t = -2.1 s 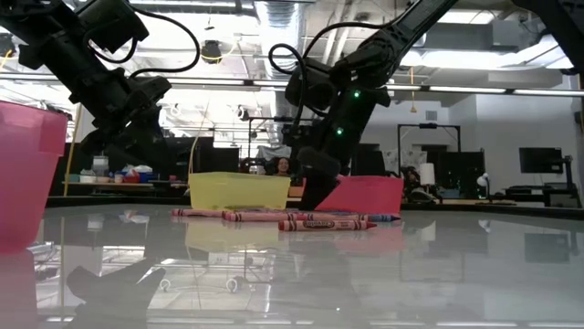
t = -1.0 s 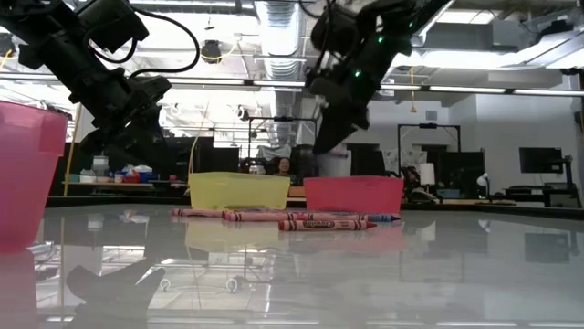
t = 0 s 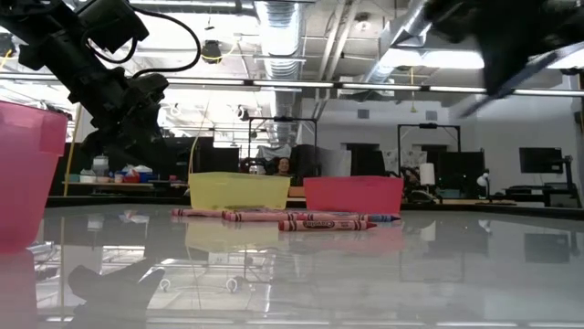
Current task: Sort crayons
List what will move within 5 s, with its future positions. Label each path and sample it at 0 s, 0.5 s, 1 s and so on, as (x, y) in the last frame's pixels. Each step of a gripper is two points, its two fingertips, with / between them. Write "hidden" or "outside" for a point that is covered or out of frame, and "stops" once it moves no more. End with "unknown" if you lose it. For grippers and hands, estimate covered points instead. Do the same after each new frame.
robot's right gripper: (508, 90)/(508, 90) outside outside outside outside outside (472, 52)/(476, 58) (358, 96)/(357, 102) (335, 156)/(331, 159) (329, 176)/(324, 176) (327, 199)/(322, 198)

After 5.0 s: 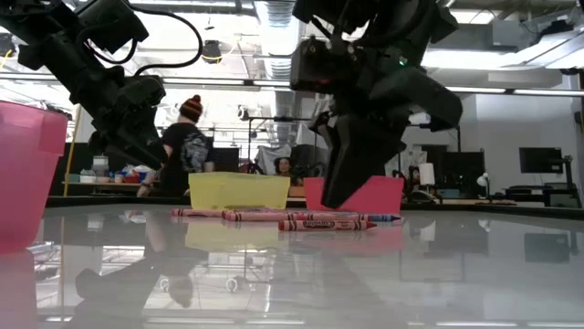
pink crayon: (327, 225) (337, 226) (340, 226) (316, 212) (253, 176) (163, 75) (130, 3) hidden hidden hidden hidden
robot's left gripper: (160, 168)/(167, 162) (160, 168)/(167, 162) (160, 168)/(166, 162) (160, 168)/(166, 162) (160, 168)/(166, 162) (158, 169)/(164, 163) (158, 169)/(162, 164) (155, 171)/(159, 165) (146, 177)/(150, 171) stops
robot's right gripper: (327, 199)/(322, 198) (339, 231)/(333, 228) (352, 251)/(348, 248) (344, 247)/(344, 247) (259, 177)/(259, 177) (164, 59)/(164, 59) outside outside outside outside outside

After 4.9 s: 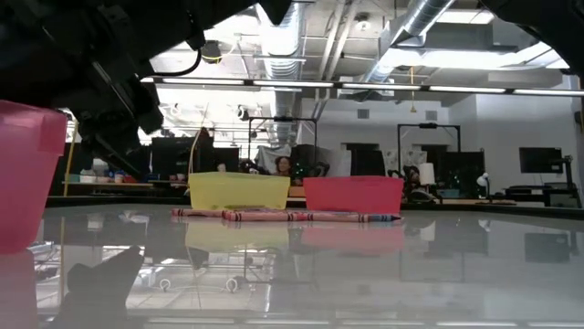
red crayon: (203, 213) (203, 213) (203, 213) (203, 213) (203, 213) (203, 213) (203, 213) (203, 213) (214, 213) (222, 213) (222, 213)
robot's right gripper: outside outside (55, 9)/(66, 21) (173, 89)/(178, 92) (191, 140)/(198, 141) (200, 187)/(206, 184) (213, 217)/(217, 213) (215, 217)/(217, 216) (218, 205)/(220, 204) (223, 165)/(225, 165) (205, 159)/(209, 161)

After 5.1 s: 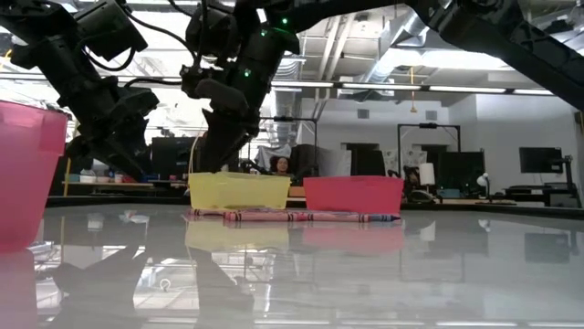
red crayon: (222, 213) (222, 213) (222, 213) (222, 213) (228, 195) (244, 165) (287, 142) (325, 138) hidden hidden hidden
robot's right gripper: (205, 162)/(210, 164) (215, 198)/(222, 198) (217, 217)/(222, 216) (225, 220)/(225, 220) (216, 188)/(217, 188) (242, 160)/(243, 160) (291, 131)/(291, 131) (332, 147)/(333, 147) (344, 187)/(344, 187) (344, 200)/(345, 199) (347, 197)/(351, 197)

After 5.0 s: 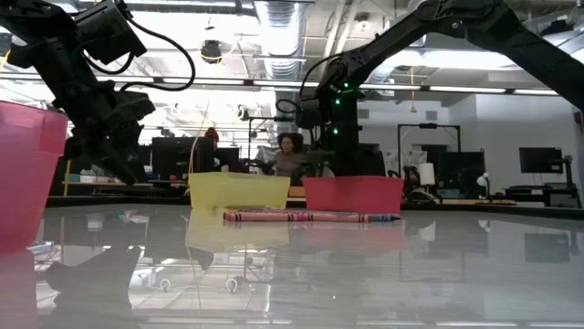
robot's right gripper: (347, 197)/(351, 197) (325, 136)/(328, 137) (308, 74)/(309, 77) (339, 101)/(338, 104) (375, 175)/(374, 176) (377, 212)/(375, 212) (392, 220)/(389, 219) (384, 213)/(381, 212) (376, 211)/(374, 210) (363, 210)/(361, 208) (384, 227)/(381, 225)

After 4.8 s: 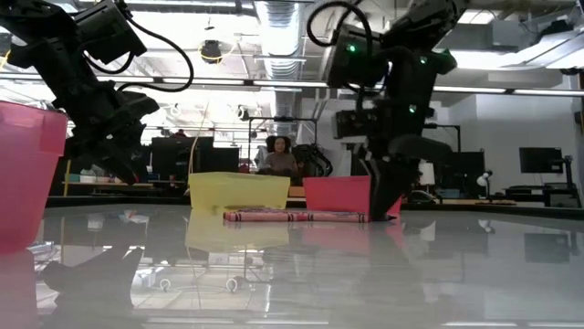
robot's right gripper: (374, 218)/(371, 216) (385, 228)/(383, 226) (386, 228)/(386, 228) (387, 174)/(387, 174) (495, 54)/(495, 55) outside outside outside outside (481, 54)/(483, 65) (387, 126)/(386, 129)

